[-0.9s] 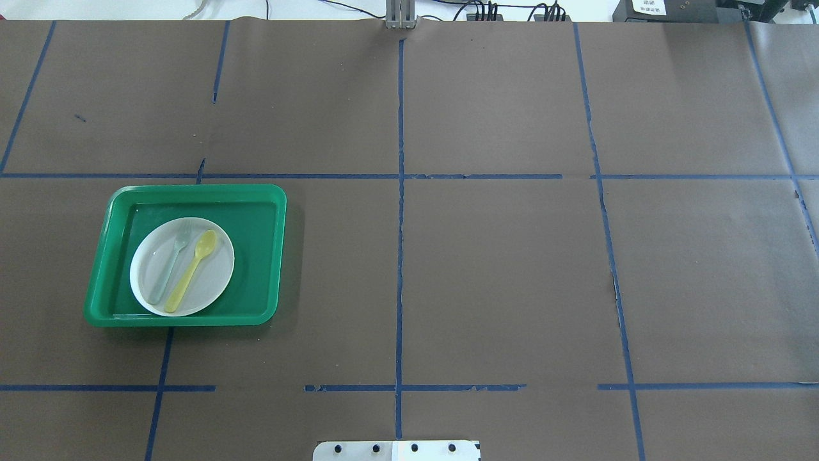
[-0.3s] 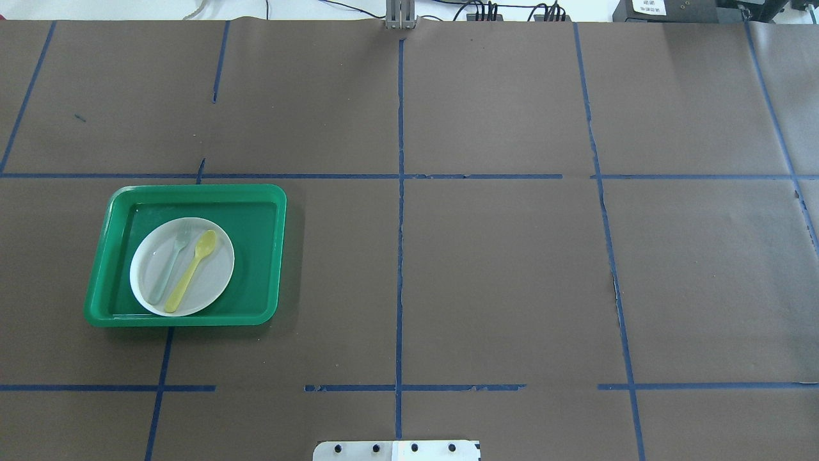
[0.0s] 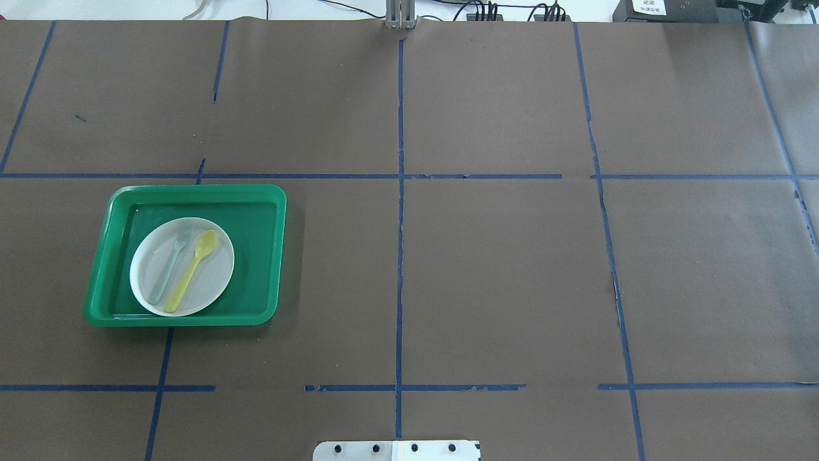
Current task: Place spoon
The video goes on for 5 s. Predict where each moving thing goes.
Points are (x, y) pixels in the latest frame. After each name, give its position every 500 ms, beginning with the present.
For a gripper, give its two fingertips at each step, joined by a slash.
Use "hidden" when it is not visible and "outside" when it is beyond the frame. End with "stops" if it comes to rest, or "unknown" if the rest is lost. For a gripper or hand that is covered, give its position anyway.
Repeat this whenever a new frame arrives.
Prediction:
robot's left gripper: outside outside (54, 146)/(100, 160) (133, 186)/(177, 203) (157, 213)/(198, 231) (165, 233)/(203, 250) (172, 252)/(205, 267) (176, 262)/(207, 276) (180, 265)/(203, 276) (187, 271)/(194, 274) (212, 268)/(221, 268)

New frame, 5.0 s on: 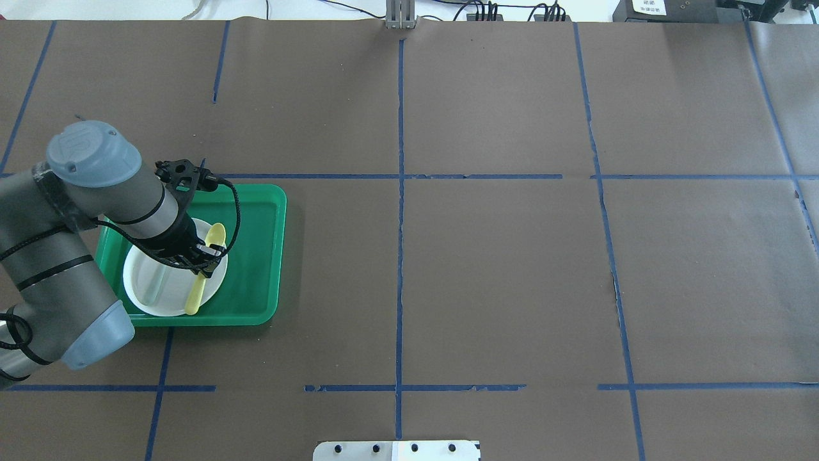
yellow plastic spoon: (205, 266) (254, 257) stops
robot's left gripper: (212, 268)/(221, 268) (248, 261)/(256, 260) (253, 265)/(265, 263) (236, 248)/(271, 241) (177, 182)/(228, 171) (55, 134)/(109, 133) outside outside outside stops

